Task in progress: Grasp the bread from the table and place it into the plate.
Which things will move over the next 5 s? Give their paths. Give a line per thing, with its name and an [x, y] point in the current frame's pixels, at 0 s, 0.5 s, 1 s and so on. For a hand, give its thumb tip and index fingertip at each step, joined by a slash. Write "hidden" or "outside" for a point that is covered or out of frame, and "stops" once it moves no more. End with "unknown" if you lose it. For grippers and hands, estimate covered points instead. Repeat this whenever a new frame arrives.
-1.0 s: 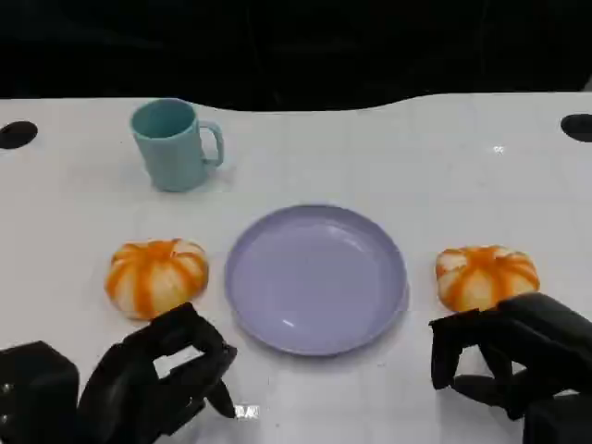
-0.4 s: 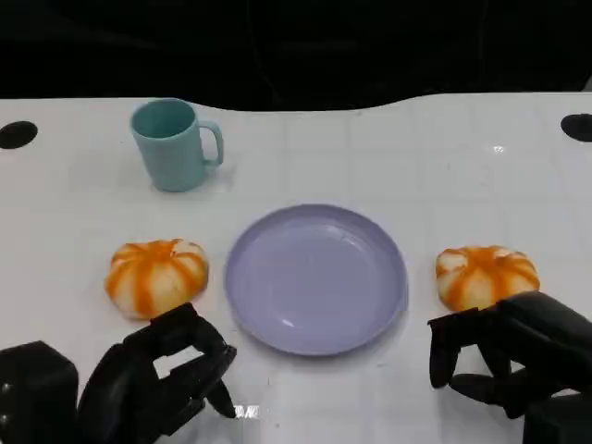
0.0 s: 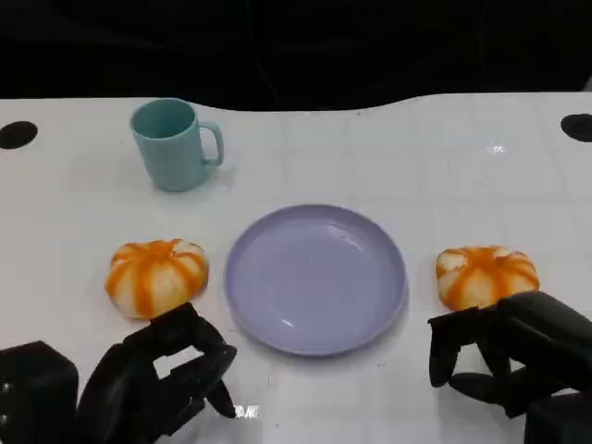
orange striped bread bun: [487, 286] [487, 286] [487, 286] [487, 286] [487, 286] [487, 286] [487, 285] [485, 283] [487, 278] [492, 271] [487, 246]
hand on the right: [450, 380]/[437, 384] [447, 350]/[424, 346] [457, 323]/[419, 274] [491, 327]/[441, 234] [510, 335]/[449, 230] [516, 332]/[449, 241] [507, 323]/[443, 245] [497, 310]/[436, 246] [496, 299]/[438, 246] [497, 292]/[447, 250] [476, 272]/[448, 230]

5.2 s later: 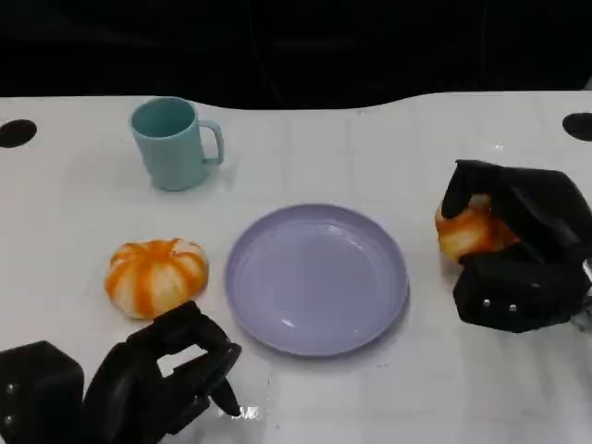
orange striped bread bun: [483, 231] [435, 235] [388, 238] [348, 248] [328, 268] [306, 273] [298, 273] stops
hand on the right: [462, 261]/[447, 215] [419, 268]/[401, 224] [377, 275]/[354, 234] [342, 288]/[315, 249] [329, 308]/[289, 261] [317, 297]/[271, 232] [334, 295]/[290, 218] [369, 309]/[324, 226] [409, 349]/[367, 295] [432, 374]/[405, 345] [443, 388]/[439, 381]

